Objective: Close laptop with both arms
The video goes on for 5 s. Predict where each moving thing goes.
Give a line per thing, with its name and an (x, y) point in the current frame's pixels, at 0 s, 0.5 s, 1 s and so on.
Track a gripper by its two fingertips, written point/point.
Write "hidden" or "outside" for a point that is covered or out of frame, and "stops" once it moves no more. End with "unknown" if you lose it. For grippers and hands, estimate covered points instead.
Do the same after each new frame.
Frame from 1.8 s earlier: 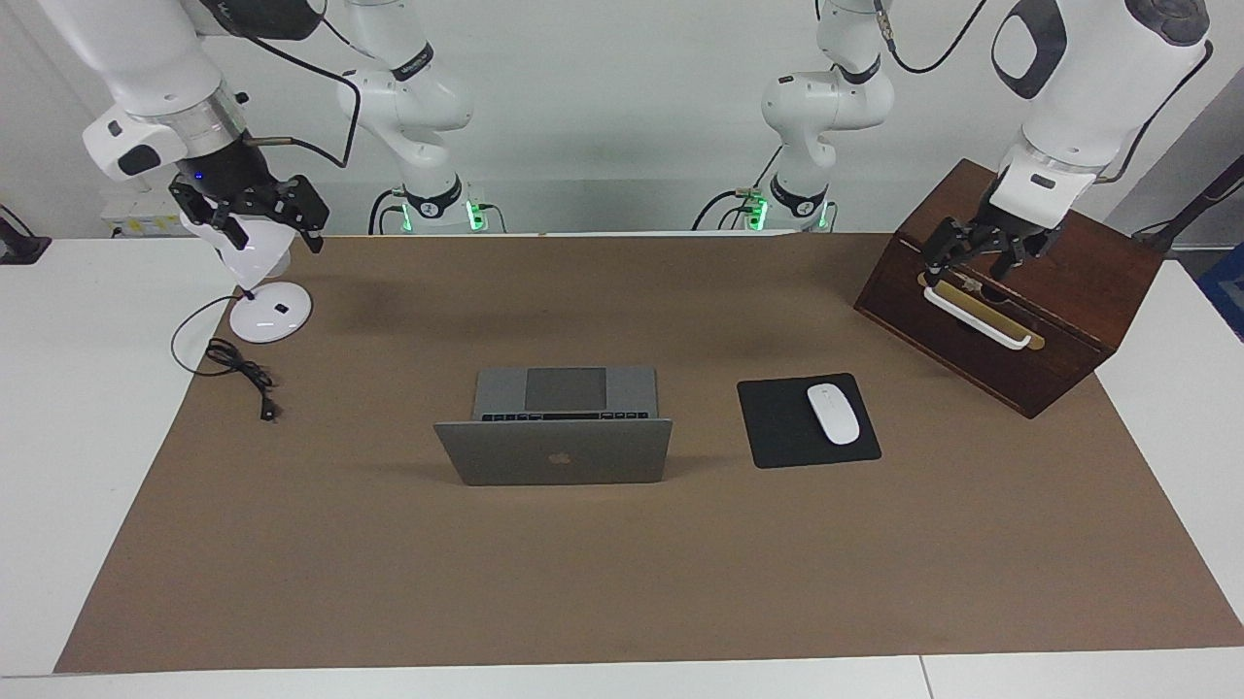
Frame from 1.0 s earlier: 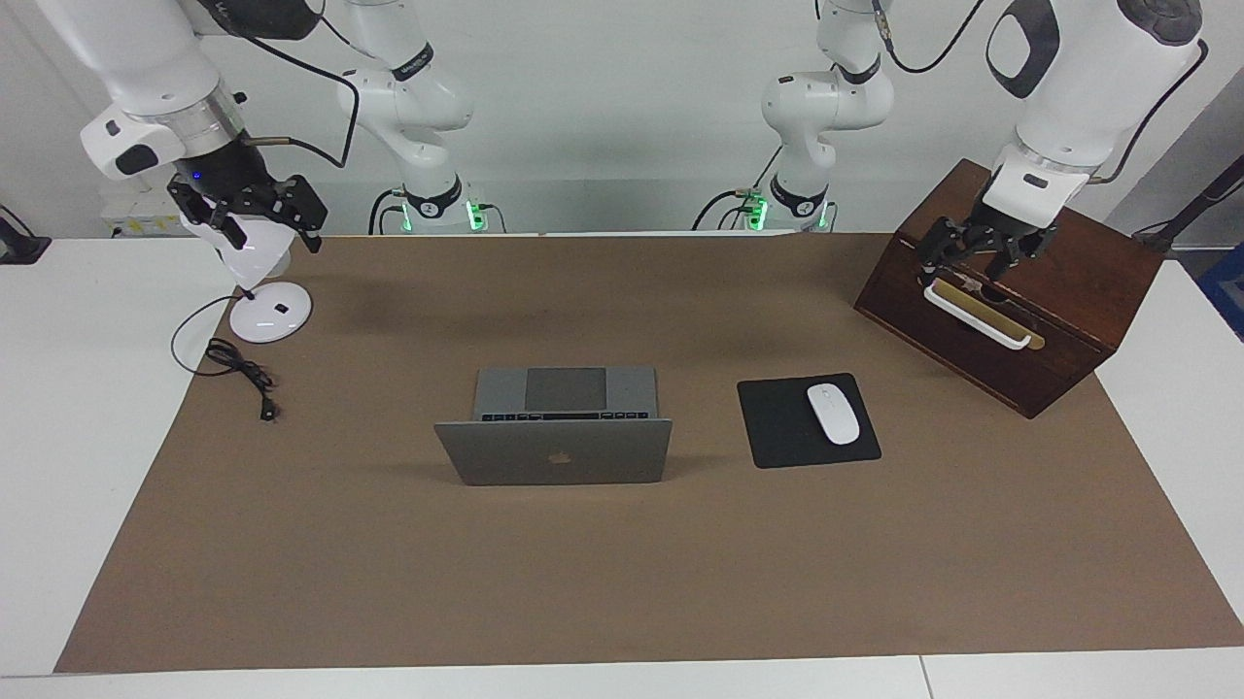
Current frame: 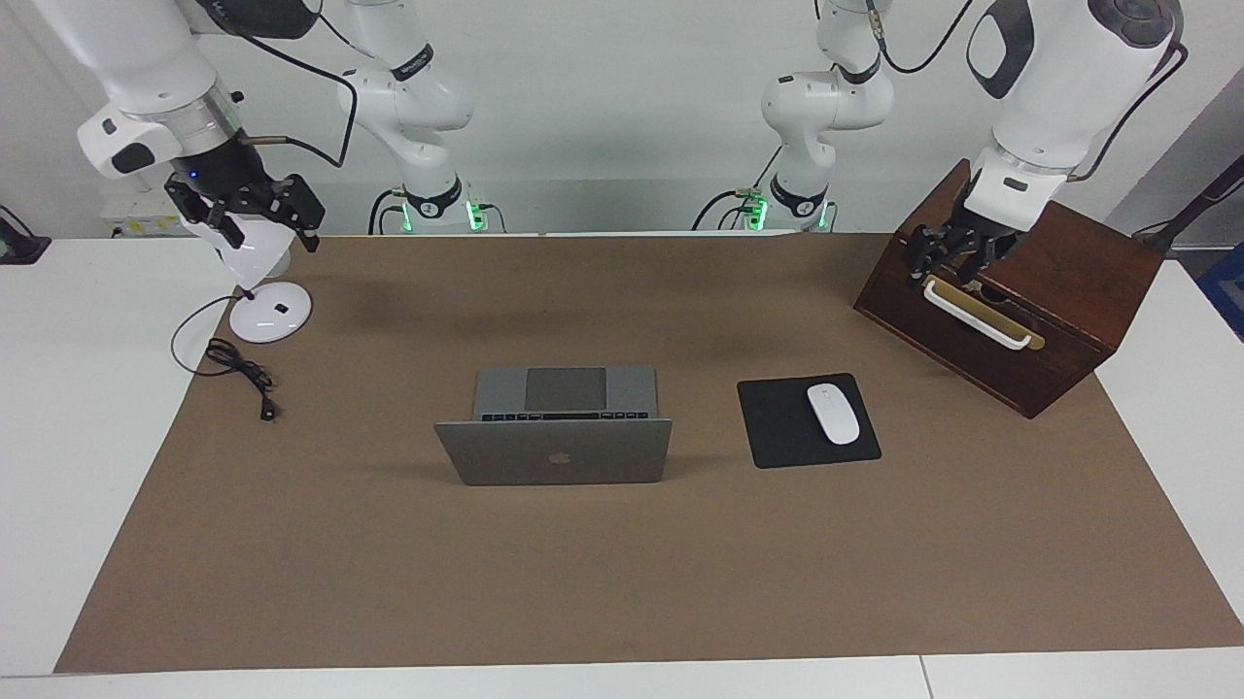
robot's left gripper: (915, 284)/(965, 277) (885, 294)/(892, 291) (820, 307)/(822, 304) (754, 332)/(754, 331) (718, 358)/(717, 358) (699, 372)/(698, 371) (672, 378)/(671, 378) (650, 386)/(649, 385) (649, 391)/(649, 391) (639, 387)/(638, 387) (639, 387)/(638, 387)
robot's right gripper: (242, 244)/(311, 247) (236, 247)/(306, 251) (216, 270)/(290, 272) (212, 278)/(287, 281) (192, 325)/(270, 326) (220, 410)/(299, 406) (305, 486)/(331, 485) (389, 499)/(390, 499) (470, 495)/(470, 495) (532, 478)/(533, 478) (554, 454)/(554, 454)

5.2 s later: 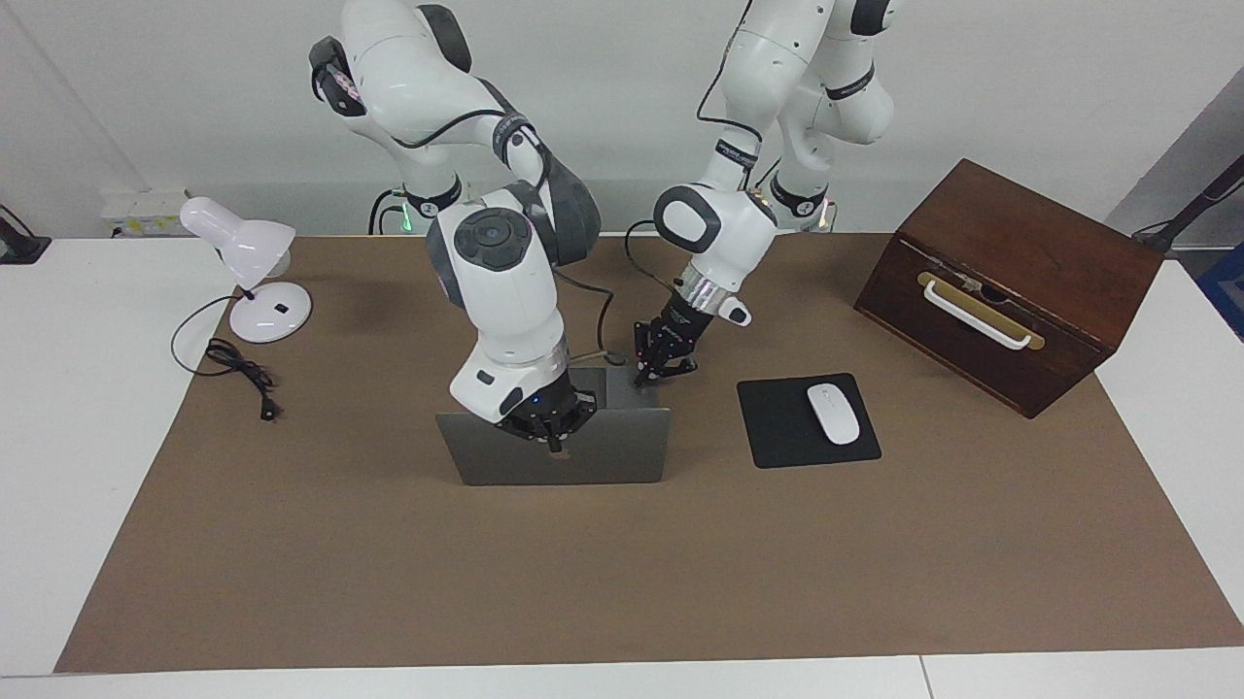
robot's right gripper: (554, 448)/(555, 448) (554, 437)/(554, 437) (560, 425)/(561, 425) (559, 416)/(560, 416) (541, 400)/(541, 400) (536, 397)/(536, 397) (539, 405)/(540, 405) (543, 412)/(544, 412) (549, 417)/(549, 417) stops

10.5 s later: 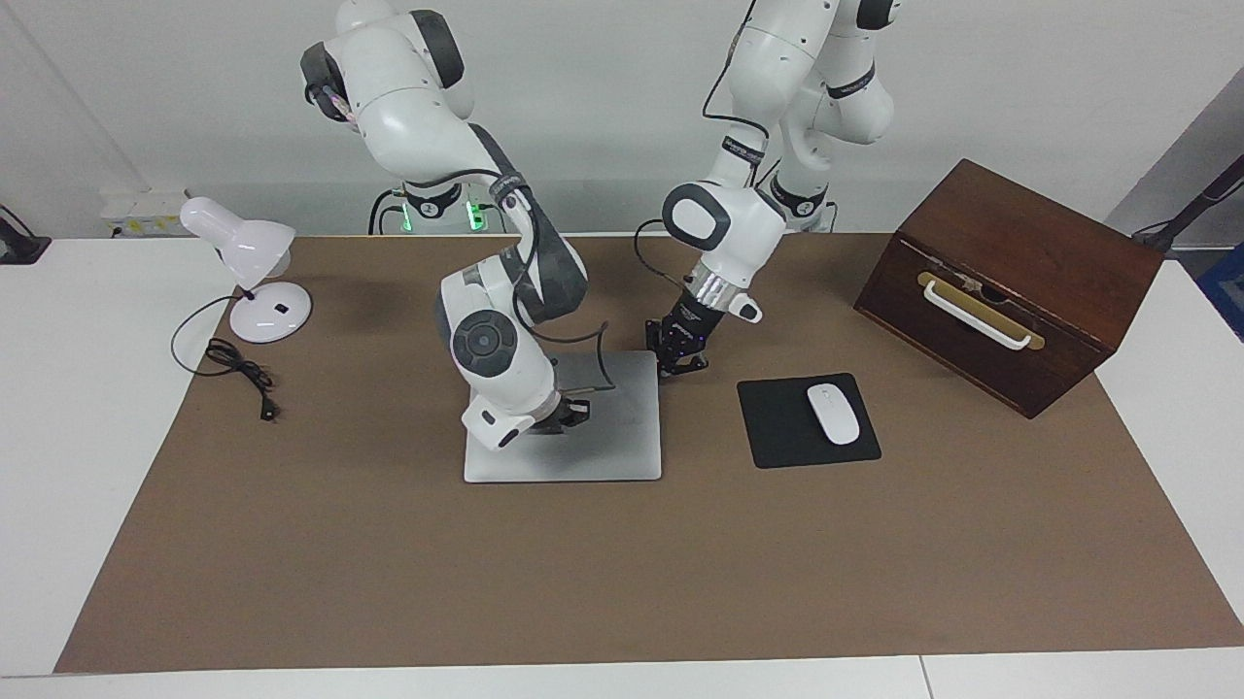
robot's left gripper: (651, 385)/(651, 385) (654, 387)/(653, 386) (654, 387)/(654, 387) (655, 387)/(655, 387) (663, 391)/(663, 390) (677, 396)/(677, 395) (717, 416)/(716, 416) (780, 440)/(780, 440) (864, 458)/(864, 457) (928, 476)/(928, 476) (991, 481)/(991, 481)
robot's right gripper: (558, 428)/(559, 428) (557, 424)/(558, 424) (553, 417)/(554, 417) (543, 407)/(543, 407) (508, 396)/(509, 396) (431, 374)/(431, 374) (340, 339)/(341, 339) (269, 317)/(289, 316) (228, 295)/(296, 291) (210, 288)/(291, 285) (226, 294)/(302, 292)

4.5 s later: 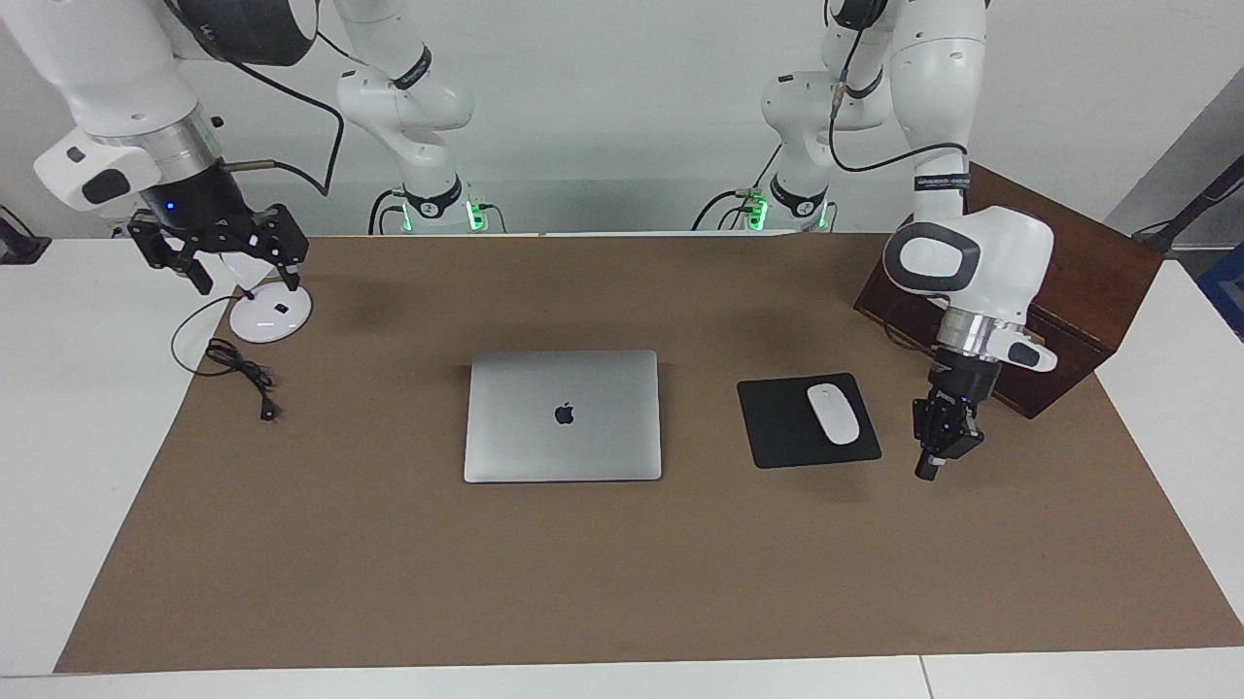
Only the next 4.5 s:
robot's left gripper: (930, 477)/(929, 476) (991, 481)/(991, 481) (998, 457)/(998, 457) (967, 385)/(968, 385) (966, 316)/(974, 311) (935, 307)/(980, 285) (917, 285)/(967, 266) (900, 289)/(952, 272) (899, 290)/(952, 274) (910, 273)/(967, 261)
robot's right gripper: (210, 289)/(291, 286) (226, 294)/(302, 292) (221, 293)/(296, 292) (219, 289)/(294, 288) (213, 273)/(290, 271) (210, 255)/(288, 254) (214, 250)/(291, 249) stops

